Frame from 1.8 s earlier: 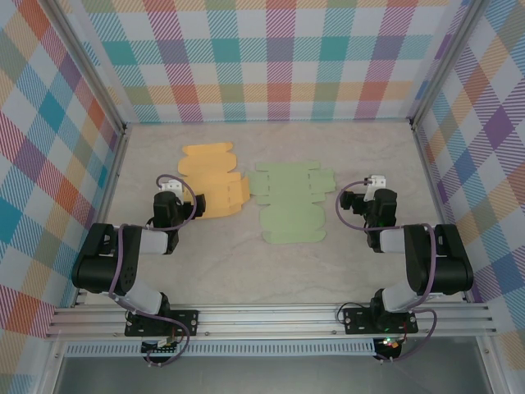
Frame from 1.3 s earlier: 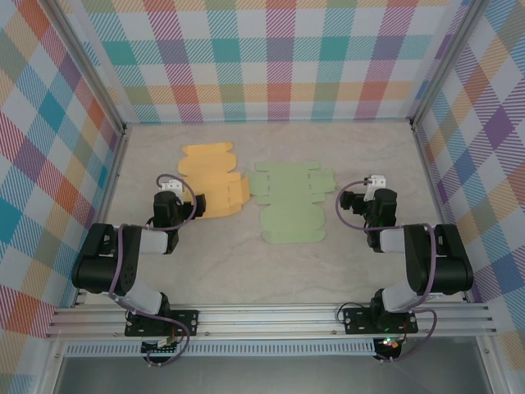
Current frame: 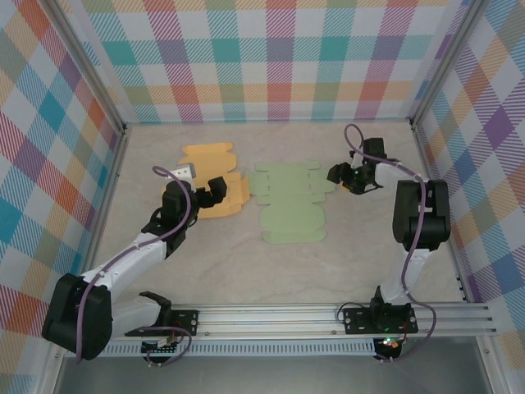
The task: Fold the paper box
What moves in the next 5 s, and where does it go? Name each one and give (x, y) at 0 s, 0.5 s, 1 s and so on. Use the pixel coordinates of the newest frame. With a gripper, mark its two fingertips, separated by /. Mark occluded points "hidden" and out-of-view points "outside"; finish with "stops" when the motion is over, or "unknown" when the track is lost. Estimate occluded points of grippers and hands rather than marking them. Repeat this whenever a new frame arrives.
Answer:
green paper box: (291, 199) (289, 198) (288, 195) (290, 187) (286, 186) (284, 187) (285, 188) (291, 191) (298, 194) (302, 197) (301, 197)
robot's left gripper: (193, 184)/(219, 179) (194, 186)/(220, 180) (198, 173)/(225, 171) (235, 132)/(254, 147) (252, 139)/(258, 158) (257, 137)/(260, 156) (259, 151)/(259, 155) (264, 163)/(264, 164) (275, 163)/(275, 163) (282, 167)/(282, 167) (283, 166)/(283, 166)
robot's right gripper: (329, 179)/(341, 185) (322, 180)/(330, 185) (330, 173)/(330, 173) (328, 171)/(329, 171) (323, 171)/(323, 171) (320, 172)/(321, 172) (319, 171)/(319, 171) (324, 168)/(324, 168) (344, 172)/(359, 174) (333, 152)/(347, 158) (313, 159)/(326, 166)

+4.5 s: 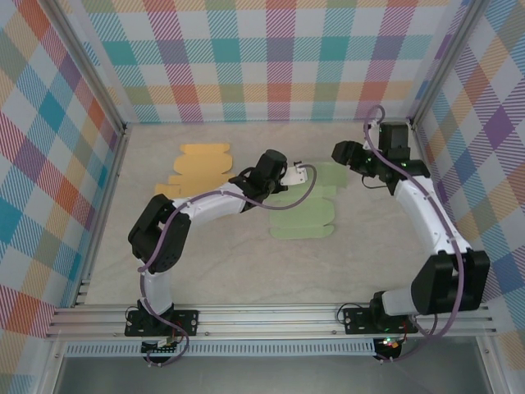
robot's right gripper: (334, 152)/(347, 158) (313, 159)/(326, 166) (312, 161)/(321, 167) (332, 187)/(343, 194) (326, 199)/(334, 204) (316, 189)/(322, 193) (310, 192)/(316, 196) (345, 174)/(354, 181) (364, 165)/(369, 172) (342, 169)/(347, 174) (335, 176)/(340, 181)

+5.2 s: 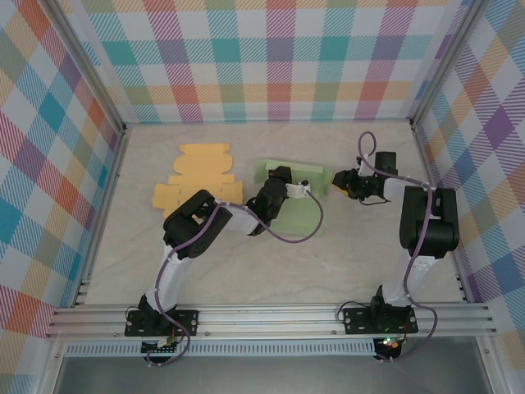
green paper box: (294, 195) (294, 195) (293, 195) (293, 195) (293, 195) (294, 195) (297, 193) (300, 191) (303, 191) (305, 196) (305, 198)
robot's left gripper: (288, 167)/(288, 167) (289, 166)/(289, 167) (288, 167)/(288, 167) (288, 168)/(288, 168) (288, 169)/(288, 170) (288, 170)/(288, 170) (287, 167)/(289, 172) (255, 138)/(281, 157) (234, 151)/(264, 155) (252, 163)/(279, 168) (259, 170)/(287, 176)
robot's right gripper: (331, 182)/(336, 186) (324, 187)/(331, 191) (319, 187)/(327, 190) (317, 185)/(327, 188) (316, 185)/(326, 187) (319, 182)/(327, 182) (323, 179)/(324, 179) (326, 177)/(327, 177) (332, 174)/(333, 174) (334, 180)/(335, 180) (331, 182)/(331, 182)

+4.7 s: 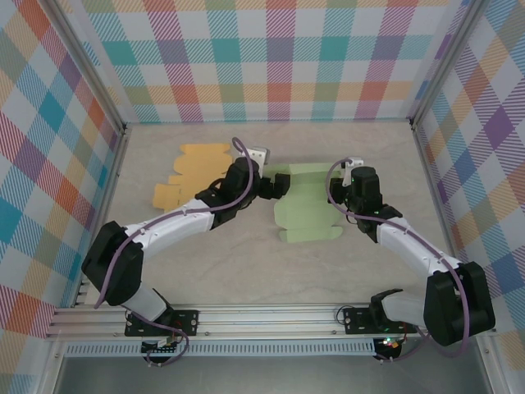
green paper box: (305, 199) (305, 198) (304, 198) (305, 201) (305, 203) (306, 206) (305, 207) stops
robot's left gripper: (257, 170)/(285, 176) (260, 172)/(288, 178) (237, 189)/(264, 188) (259, 203)/(277, 200) (279, 190)/(284, 189) (285, 194)/(289, 194) (250, 183)/(262, 185) (237, 180)/(249, 182) (268, 190)/(276, 195) (275, 198)/(282, 206) (275, 194)/(282, 203)
robot's right gripper: (333, 180)/(334, 180) (330, 183)/(330, 183) (335, 186)/(336, 186) (333, 187)/(334, 188) (334, 188)/(334, 188) (333, 190)/(334, 190) (332, 189)/(333, 189) stops

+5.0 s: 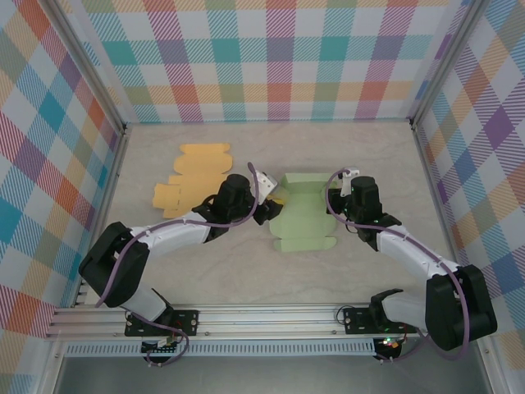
green paper box: (304, 210) (300, 206) (298, 204) (295, 202) (292, 198) (285, 195) (291, 206) (295, 223) (295, 230) (294, 215) (297, 216)
robot's left gripper: (275, 194)/(282, 203) (276, 181)/(282, 186) (279, 174)/(285, 180) (281, 171)/(285, 175) (279, 166)/(280, 166) (270, 161)/(272, 161) (266, 165)/(286, 171) (244, 176)/(274, 181) (238, 189)/(268, 192) (237, 194)/(266, 196) (246, 204)/(274, 205)
robot's right gripper: (329, 191)/(330, 191) (328, 191)/(329, 191) (328, 191)/(329, 191) (327, 191)/(327, 191) (324, 189)/(324, 189) (316, 189)/(317, 189) (321, 193)/(321, 193) (324, 205)/(324, 205) (318, 214)/(319, 214) stops

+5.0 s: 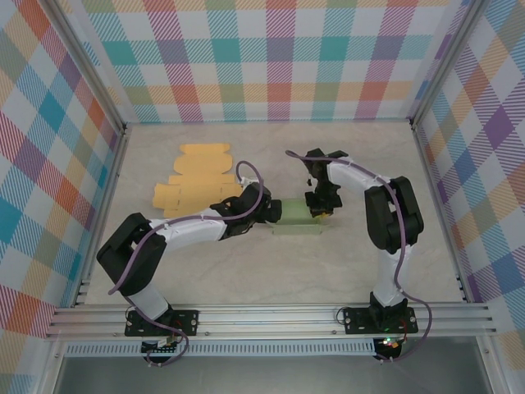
robot's left gripper: (246, 204)/(274, 205) (226, 200)/(254, 197) (210, 195)/(240, 189) (208, 197)/(238, 192) (218, 191)/(246, 188) (237, 182)/(261, 184) (246, 192)/(264, 196) (250, 209)/(265, 212) (267, 226)/(282, 229) (258, 210)/(277, 213) (256, 177)/(272, 195)
robot's right gripper: (317, 217)/(321, 216) (318, 217)/(319, 216) (323, 215)/(326, 213) (310, 214)/(329, 207) (302, 186)/(333, 181) (341, 219)/(371, 224) (326, 253)/(343, 259) (322, 232)/(331, 237) (312, 201)/(321, 206) (338, 189)/(356, 198) (343, 214)/(367, 220)

